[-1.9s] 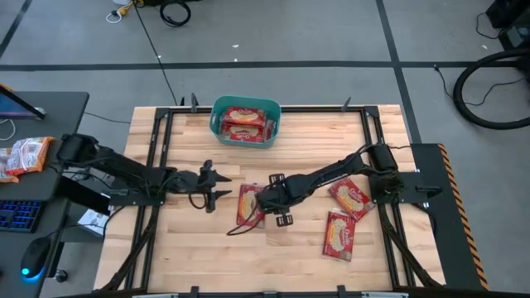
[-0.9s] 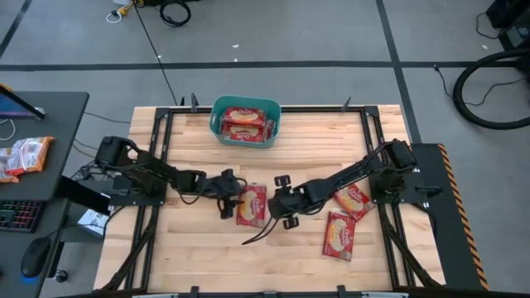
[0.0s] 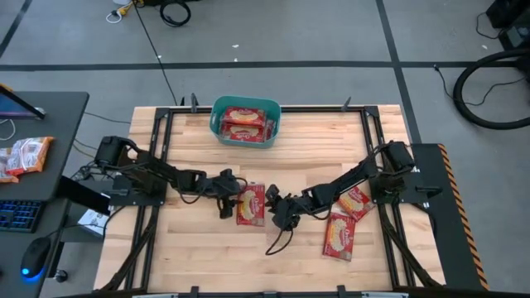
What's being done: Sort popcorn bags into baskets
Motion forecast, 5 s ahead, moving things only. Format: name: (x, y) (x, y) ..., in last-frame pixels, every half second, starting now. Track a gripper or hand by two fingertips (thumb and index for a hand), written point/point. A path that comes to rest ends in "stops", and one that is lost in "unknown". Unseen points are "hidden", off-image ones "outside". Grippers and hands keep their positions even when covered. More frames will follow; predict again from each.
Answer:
red popcorn bag: (251, 204) (248, 204) (246, 203) (247, 198) (253, 185) (257, 160) (252, 133) (240, 122) (241, 119) (242, 116) (243, 114)
robot's left gripper: (242, 192)/(242, 202) (242, 192)/(242, 201) (243, 191)/(243, 201) (244, 190)/(244, 200) (242, 178)/(243, 189) (232, 171)/(235, 182) (230, 173)/(231, 184) stops
robot's right gripper: (268, 211)/(264, 206) (258, 208)/(254, 204) (255, 205)/(253, 202) (254, 201)/(254, 200) (257, 192)/(257, 192) (263, 169)/(263, 169) (256, 139)/(256, 139) (243, 123)/(243, 123) (240, 120)/(240, 118) (242, 117)/(244, 108) (266, 142)/(268, 132)

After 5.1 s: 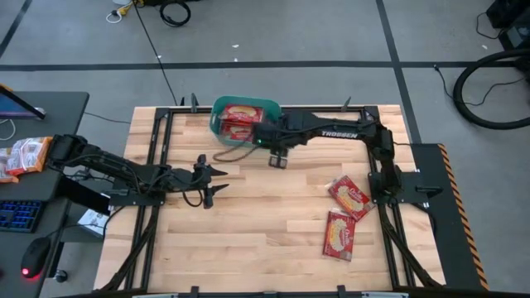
red popcorn bag: (351, 198) (351, 198) (352, 200) (316, 203) (286, 203) (285, 202) (286, 202) (286, 202) (287, 202) (287, 201) (287, 197)
robot's left gripper: (228, 174)/(230, 184) (228, 174)/(230, 184) (228, 174)/(230, 184) (228, 174)/(230, 184) (234, 178)/(235, 189) (252, 183)/(253, 194) (265, 187)/(266, 198) stops
robot's right gripper: (276, 148)/(279, 138) (305, 179)/(306, 170) (345, 198)/(349, 190) (299, 209)/(301, 201) (281, 204)/(280, 195) (295, 206)/(294, 196) (305, 212)/(302, 203) (294, 215)/(291, 206) (294, 221)/(291, 212) (300, 217)/(296, 209) (293, 204)/(291, 197)

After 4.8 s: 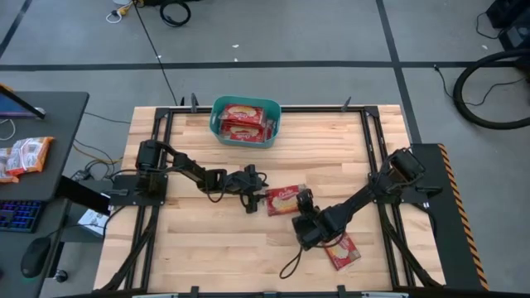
red popcorn bag: (287, 199) (286, 192) (285, 191) (282, 185) (273, 155) (258, 132) (246, 123) (244, 118) (245, 114) stops
robot's left gripper: (267, 187)/(268, 196) (267, 187)/(268, 197) (265, 188)/(265, 197) (249, 174)/(251, 184) (237, 167)/(240, 177) (227, 163)/(230, 173) (222, 158)/(226, 168) stops
robot's right gripper: (300, 210)/(298, 202) (285, 198)/(283, 191) (284, 195)/(283, 194) (281, 188)/(281, 186) (272, 159)/(272, 158) (258, 132)/(258, 130) (247, 119)/(247, 118) (242, 113)/(242, 110) (240, 115)/(242, 105) (263, 165)/(264, 156) (301, 211)/(301, 201)

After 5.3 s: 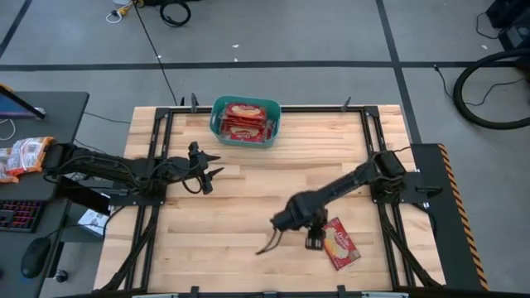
red popcorn bag: (337, 243) (335, 242) (278, 206) (272, 204) (273, 204) (273, 204) (273, 204) (273, 204) (272, 203) (272, 202) (272, 198)
robot's left gripper: (221, 158)/(225, 167) (221, 158)/(225, 167) (225, 164)/(227, 174) (238, 168)/(240, 178) (252, 177)/(253, 187) (261, 186)/(261, 196) (259, 189)/(259, 198) (259, 189)/(259, 198) (259, 188)/(259, 198) (259, 188)/(259, 198) (256, 190)/(255, 200)
robot's right gripper: (323, 237)/(324, 227) (325, 245)/(326, 236) (275, 213)/(273, 204) (279, 211)/(277, 201) (291, 216)/(290, 206) (296, 215)/(294, 205) (295, 217)/(293, 208) (299, 218)/(297, 209) (285, 216)/(283, 208) (283, 215)/(281, 208) (276, 210)/(276, 208)

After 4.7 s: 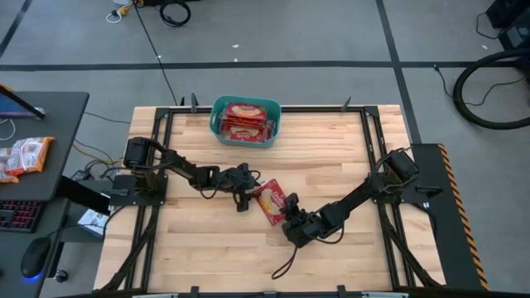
red popcorn bag: (272, 202) (272, 195) (270, 173) (253, 140) (243, 118) (244, 114) (246, 113) (248, 113) stops
hand on the right: outside outside outside outside outside (284, 294)/(294, 282) (295, 293)/(301, 279) outside outside outside outside
robot's left gripper: (259, 188)/(259, 198) (251, 185)/(251, 195) (238, 178)/(238, 188) (233, 176)/(233, 187) (233, 175)/(233, 186) (233, 174)/(233, 185) (233, 174)/(233, 184) (233, 174)/(233, 184) (229, 171)/(230, 182) (220, 166)/(221, 176) (212, 156)/(214, 167)
robot's right gripper: (281, 212)/(279, 207) (277, 208)/(277, 206) (277, 185)/(277, 183) (257, 152)/(257, 150) (248, 122)/(248, 120) (247, 111)/(247, 108) (264, 116)/(265, 109) (273, 110)/(275, 103) (284, 123)/(286, 116) (299, 136)/(301, 129) (316, 140)/(318, 134)

